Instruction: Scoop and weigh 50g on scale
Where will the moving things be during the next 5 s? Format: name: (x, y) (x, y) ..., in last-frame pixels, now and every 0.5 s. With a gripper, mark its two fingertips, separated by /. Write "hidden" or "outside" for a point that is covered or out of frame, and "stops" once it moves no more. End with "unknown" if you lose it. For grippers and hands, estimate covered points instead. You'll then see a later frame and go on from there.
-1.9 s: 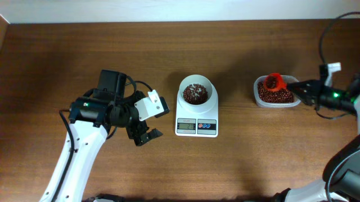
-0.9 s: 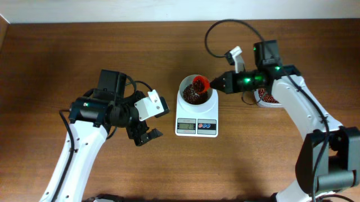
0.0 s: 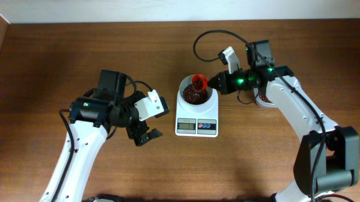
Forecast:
red measuring scoop: (208, 84) (207, 85) (208, 85) (207, 86) (208, 84) (210, 82) (207, 85) (206, 85) (243, 79) (261, 82) (267, 90)
robot's right gripper: (209, 83)/(209, 83) (208, 84)/(208, 84) (208, 85)/(209, 85) (208, 86)/(208, 86) (207, 83)/(207, 83) (212, 81)/(212, 81) (208, 84)/(209, 84) (207, 85)/(207, 85) (219, 76)/(219, 76) (280, 92)/(280, 92) (266, 94)/(266, 94)

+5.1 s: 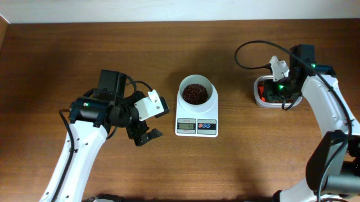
red measuring scoop: (268, 91) (278, 90) (287, 91) (282, 82) (239, 82) (213, 83) (210, 83) (209, 80) (208, 81) (209, 80) (266, 80)
robot's right gripper: (263, 94)/(264, 94) (278, 91)/(278, 91) (289, 92)/(290, 92) (287, 84)/(287, 84) (231, 83)/(231, 83) (212, 84)/(212, 84) (212, 83)/(213, 83) (212, 80)/(212, 80) (211, 81)/(211, 81) (212, 80)/(212, 80) (269, 77)/(269, 77)

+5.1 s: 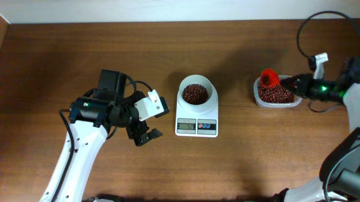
red measuring scoop: (278, 80) (285, 86) (284, 83) (236, 80) (208, 86) (204, 88) (199, 90) (202, 90) (206, 90) (210, 89) (210, 87)
robot's right gripper: (280, 82)/(280, 82) (290, 89)/(290, 89) (288, 90)/(288, 90) (222, 81)/(222, 81) (206, 87)/(207, 87) (204, 90)/(204, 90) (204, 87)/(205, 87) (199, 92)/(199, 92) (209, 88)/(209, 88) (215, 89)/(215, 89) (213, 85)/(214, 85)

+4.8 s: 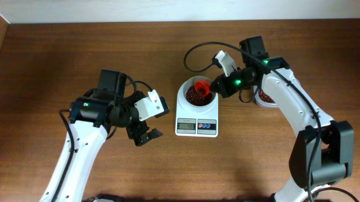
red measuring scoop: (209, 88) (211, 85) (213, 87) (211, 86) (211, 86) (216, 82) (277, 86) hidden (266, 107) (254, 133) (250, 145)
robot's right gripper: (211, 87)/(211, 87) (213, 85)/(213, 85) (214, 86)/(214, 86) (213, 86)/(213, 86) (213, 86)/(213, 86) (212, 84)/(212, 84) (285, 85)/(285, 85) (284, 87)/(285, 87) (278, 103)/(279, 103) (251, 140)/(251, 140) (251, 145)/(251, 145)

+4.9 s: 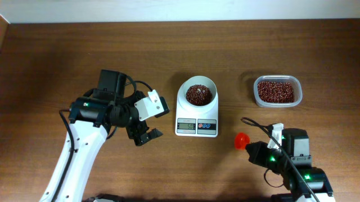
red measuring scoop: (247, 145) (259, 144) (264, 140) stops
robot's right gripper: (247, 146)/(247, 146) (254, 145)/(257, 148) (238, 123)/(252, 135) (245, 123)/(267, 128) (258, 121)/(287, 117) (253, 124)/(281, 120) (255, 123)/(284, 120) stops

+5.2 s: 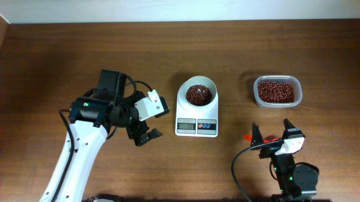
robot's left gripper: (152, 107)/(161, 134) (146, 108)/(157, 135) (128, 155)/(141, 190) (113, 171)/(134, 201) (116, 200)/outside (108, 143)/(140, 163) (105, 122)/(135, 127) (106, 121)/(136, 126) (107, 121)/(137, 125) (113, 120)/(142, 127) (109, 121)/(139, 126)

